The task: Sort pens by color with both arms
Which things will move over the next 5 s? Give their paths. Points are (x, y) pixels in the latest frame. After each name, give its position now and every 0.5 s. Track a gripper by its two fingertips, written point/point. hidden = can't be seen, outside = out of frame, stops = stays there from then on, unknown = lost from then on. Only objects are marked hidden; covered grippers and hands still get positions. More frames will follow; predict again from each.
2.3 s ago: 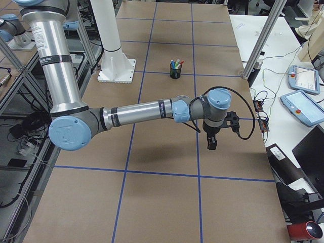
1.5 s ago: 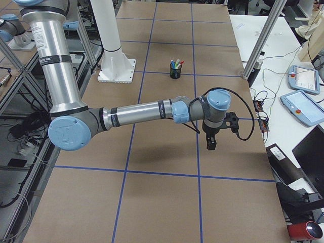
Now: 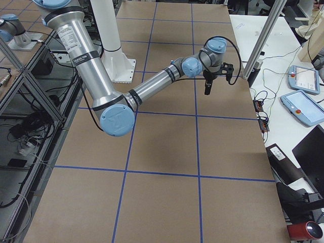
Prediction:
robot's right gripper: (208, 81)/(206, 94) (198, 69)/(195, 80) (188, 58)/(185, 68) (185, 50)/(180, 59) (185, 51)/(179, 59) (180, 52)/(174, 59) (176, 54)/(170, 60) (175, 58)/(169, 62) (174, 58)/(167, 63) stops

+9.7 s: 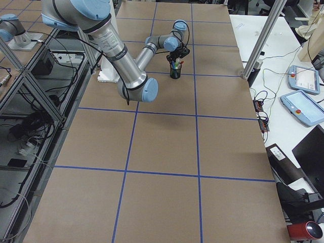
blue pen: (174, 68) (174, 68) (174, 68) (174, 68) (173, 68) (172, 65) (171, 62) (171, 58) (177, 57) (188, 58) (199, 64)
robot's right gripper: (174, 62)/(170, 64) (173, 62)/(170, 64) (172, 63)/(170, 64) (172, 63)/(170, 65) (172, 63)/(170, 64) (170, 60)/(168, 61) (169, 56)/(167, 57) (168, 52)/(167, 53) (172, 49)/(171, 50) (184, 52)/(182, 54) (193, 59)/(193, 60)

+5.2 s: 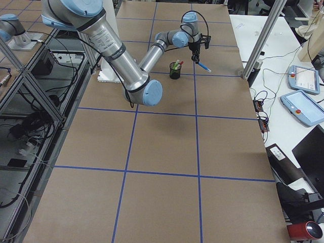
blue pen: (203, 66) (204, 72) (204, 77) (202, 82) (200, 84) stops
robot's left gripper: outside outside outside/(197, 0) outside/(197, 1) outside/(198, 0) (195, 5)/(201, 7) (197, 17)/(205, 20) (197, 31)/(206, 34) (196, 41)/(202, 46) (195, 49)/(198, 56) (191, 53)/(193, 61)
robot's right gripper: (197, 61)/(196, 63) (200, 70)/(200, 72) (199, 75)/(198, 77) (197, 77)/(197, 79) (198, 72)/(198, 80) (203, 76)/(204, 86) (210, 81)/(212, 92) (212, 83)/(213, 95) stops

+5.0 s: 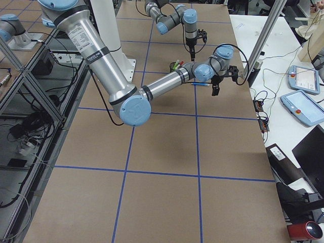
robot's left gripper: (191, 53)/(192, 61) (187, 57)/(188, 64) (184, 58)/(185, 64) (182, 60)/(183, 64) (181, 61)/(182, 66) (181, 62)/(181, 66) (182, 62)/(183, 66) stops

